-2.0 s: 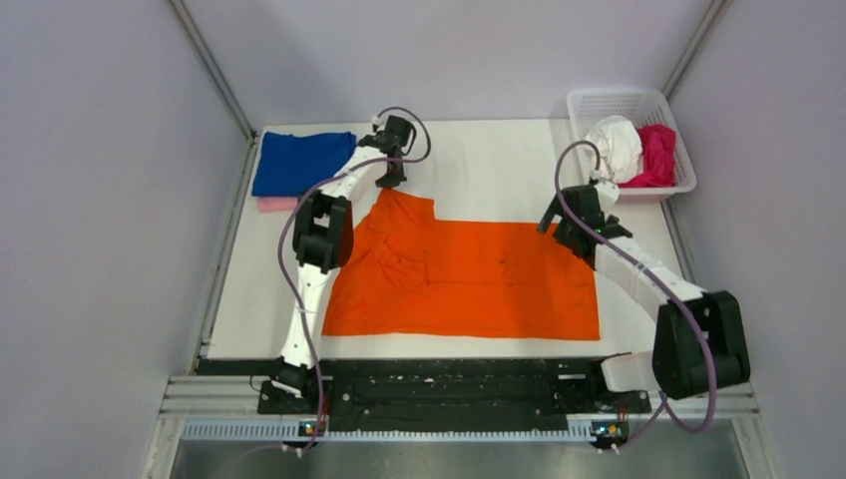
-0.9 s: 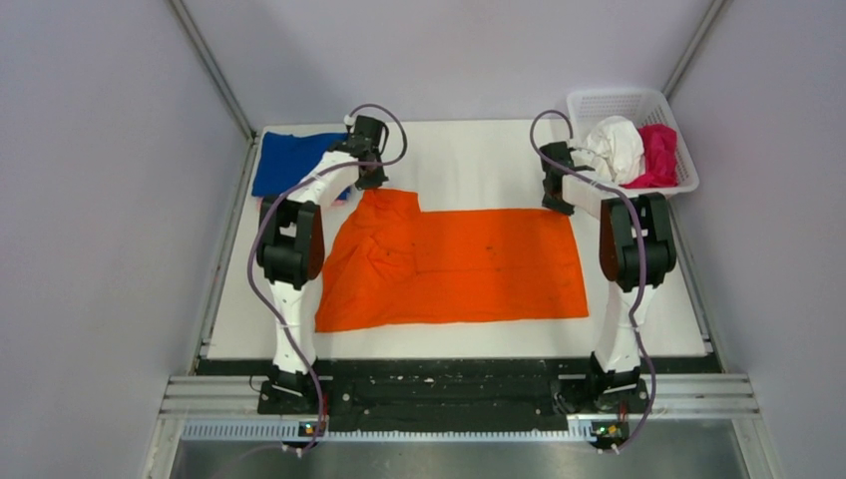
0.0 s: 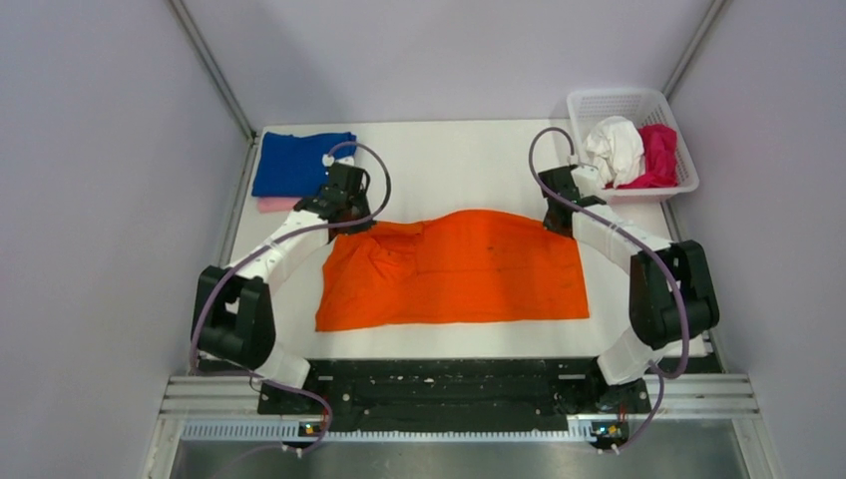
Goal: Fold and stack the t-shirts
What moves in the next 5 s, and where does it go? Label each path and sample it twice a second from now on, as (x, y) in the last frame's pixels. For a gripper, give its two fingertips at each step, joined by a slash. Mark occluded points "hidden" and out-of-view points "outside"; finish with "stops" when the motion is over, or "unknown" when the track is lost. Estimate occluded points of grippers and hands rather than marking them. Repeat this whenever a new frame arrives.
orange t-shirt: (452, 270) (453, 279) (453, 281) (453, 282) (457, 264) (458, 237) (451, 233) stops
robot's left gripper: (368, 224)/(368, 224) (363, 253)/(363, 253) (359, 309)/(372, 305) (365, 286)/(399, 272) (378, 246)/(404, 224) (438, 153)/(451, 128) (445, 152)/(462, 131) (420, 214)/(452, 206) (392, 325)/(417, 319) (416, 322)/(416, 322) (419, 326)/(419, 326)
robot's right gripper: (562, 225)/(563, 226) (569, 226)/(570, 226) (566, 235)/(579, 239) (534, 227)/(570, 241) (507, 246)/(540, 257) (455, 314)/(485, 310) (444, 318)/(472, 308) (489, 302)/(517, 307) (493, 319)/(508, 322) (495, 325)/(497, 326) (487, 336)/(487, 336)

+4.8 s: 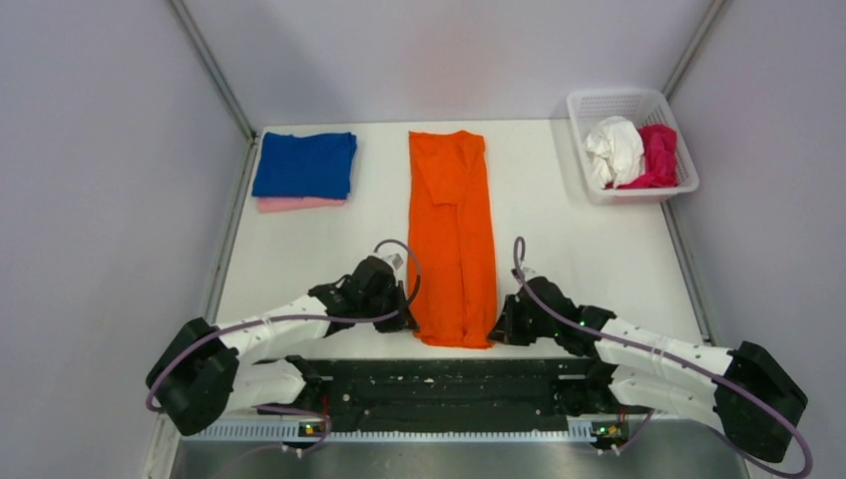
orange t-shirt: (452, 241) (450, 227) (449, 208) (449, 202) stops
robot's left gripper: (418, 328)/(418, 328) (425, 284)/(425, 284) (412, 234)/(412, 234) (409, 211)/(409, 211) (396, 198)/(422, 181) (383, 249)/(410, 231) (385, 277)/(413, 260) (382, 277)/(410, 261) (391, 269)/(418, 253) (391, 267)/(419, 251) (397, 258)/(417, 246)
robot's right gripper: (489, 336)/(489, 336) (472, 288)/(472, 288) (483, 232)/(484, 232) (488, 213)/(489, 214) (482, 198)/(508, 212) (440, 237)/(470, 235) (425, 222)/(456, 217) (438, 183)/(470, 178) (432, 241)/(461, 234) (431, 208)/(461, 205) (465, 218)/(497, 222)

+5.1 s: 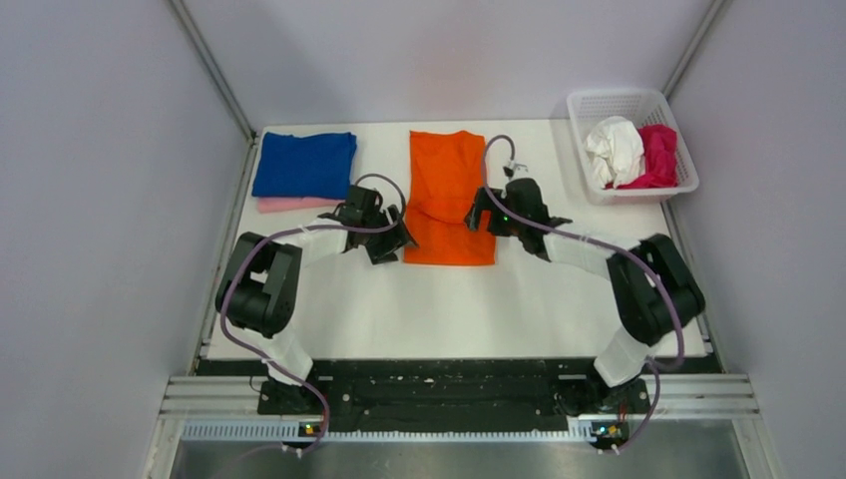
orange t-shirt: (449, 200) (449, 200) (451, 200) (449, 200) (448, 200) (447, 201) (448, 205) (448, 251) (448, 237) (448, 230) (448, 222)
robot's left gripper: (397, 258)/(417, 246) (407, 259)/(415, 253) (411, 258)/(411, 258) (411, 258)/(411, 258) (402, 262)/(410, 258) (405, 267)/(409, 265) (408, 266)/(408, 266) (396, 313)/(396, 313) (390, 249)/(390, 249) (395, 199)/(395, 199) (401, 184)/(406, 182)
robot's right gripper: (466, 219)/(498, 222) (481, 252)/(510, 261) (457, 228)/(486, 232) (432, 196)/(460, 200) (466, 192)/(498, 197) (481, 248)/(504, 254) (486, 261)/(486, 261) (478, 313)/(479, 313) (483, 268)/(484, 268) (497, 220)/(498, 221) (495, 197)/(501, 201)

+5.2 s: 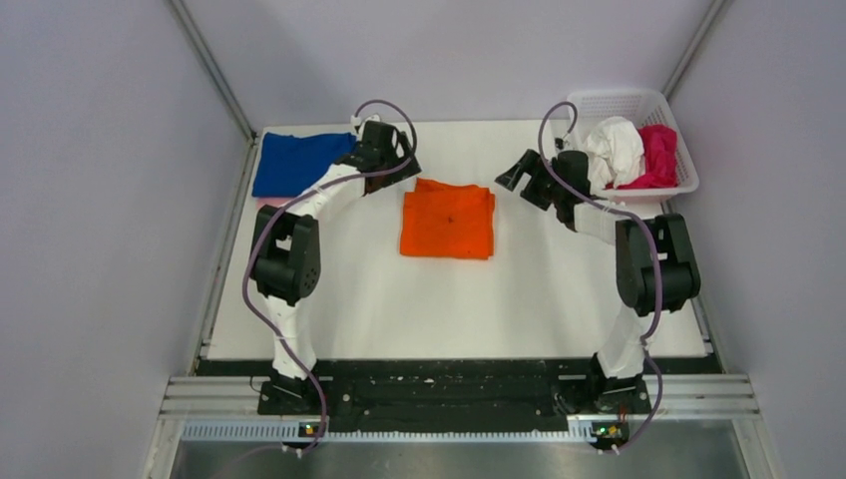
orange t-shirt: (448, 220) (448, 220) (448, 220) (448, 220) (449, 214) (452, 213) (452, 212) (453, 212) (454, 213) (436, 206) (376, 176)
robot's left gripper: (386, 183)/(417, 170) (385, 205)/(413, 193) (403, 200)/(413, 195) (407, 202)/(407, 202) (410, 176)/(410, 176) (420, 176)/(420, 176) (396, 180)/(426, 172) (400, 198)/(431, 192) (416, 206)/(432, 204) (404, 204)/(404, 204) (347, 150)/(348, 150)
robot's right gripper: (496, 179)/(519, 193) (471, 192)/(499, 196) (471, 192)/(492, 194) (476, 194)/(477, 195) (488, 182)/(488, 182) (497, 199)/(497, 199) (491, 182)/(517, 190) (508, 206)/(537, 213) (518, 203)/(549, 211) (529, 205)/(562, 213) (538, 204)/(572, 214)

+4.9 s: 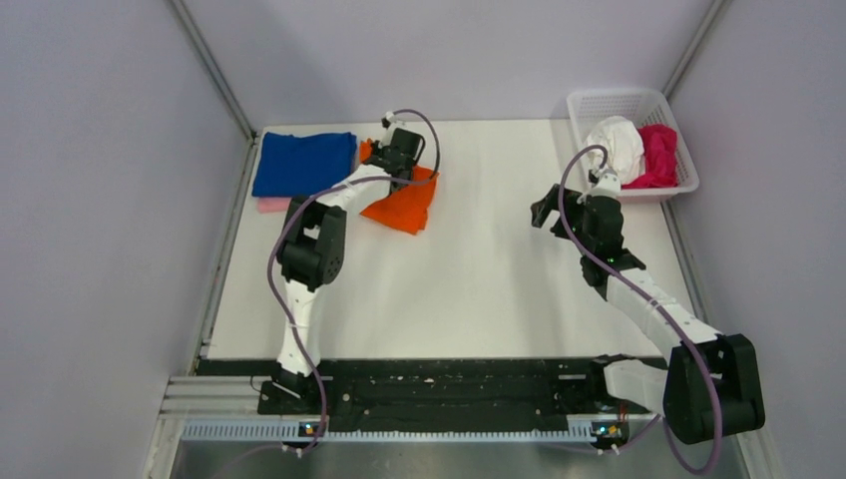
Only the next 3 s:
orange t-shirt: (397, 189) (343, 153) (340, 145) (334, 131) (323, 154) (317, 156) (313, 158)
robot's left gripper: (366, 173)/(366, 173) (327, 133)/(327, 133) (321, 126)/(321, 126) (316, 109)/(316, 109) (303, 132)/(303, 132) (277, 144)/(278, 144) (241, 154)/(274, 143)
robot's right gripper: (535, 205)/(569, 214) (539, 204)/(573, 214) (540, 202)/(575, 212) (540, 202)/(575, 212) (542, 205)/(577, 216) (544, 208)/(579, 219) (549, 211)/(584, 225)

